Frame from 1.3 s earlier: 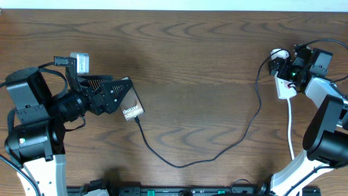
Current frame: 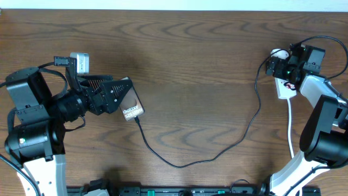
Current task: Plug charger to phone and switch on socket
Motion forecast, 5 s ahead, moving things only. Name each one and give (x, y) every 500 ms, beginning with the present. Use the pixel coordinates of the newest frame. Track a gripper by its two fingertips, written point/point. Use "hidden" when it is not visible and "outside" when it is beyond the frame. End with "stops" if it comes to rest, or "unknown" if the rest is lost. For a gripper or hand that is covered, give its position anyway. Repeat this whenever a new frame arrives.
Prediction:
robot's left gripper: (112, 76)/(131, 82) (112, 76)/(131, 82) (112, 76)/(131, 82) (112, 76)/(131, 82) (112, 76)/(131, 82) (112, 76)/(131, 82) (112, 76)/(131, 82) (112, 76)/(131, 82) (114, 77)/(134, 83) (100, 95)/(132, 104) (97, 105)/(130, 116)
robot's right gripper: (265, 65)/(285, 72) (265, 65)/(285, 71) (266, 64)/(286, 70) (258, 68)/(275, 74) (257, 74)/(275, 81) (276, 73)/(300, 82) (283, 79)/(307, 91) stops

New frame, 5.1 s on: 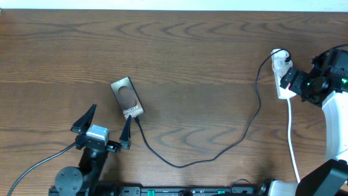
robot's right gripper: (283, 79)/(307, 92) (283, 79)/(307, 92) (283, 79)/(307, 92) (283, 79)/(307, 92) (283, 79)/(307, 92) (270, 61)/(297, 69) (258, 98)/(284, 103) (258, 110)/(286, 115) (260, 109)/(289, 113) stops

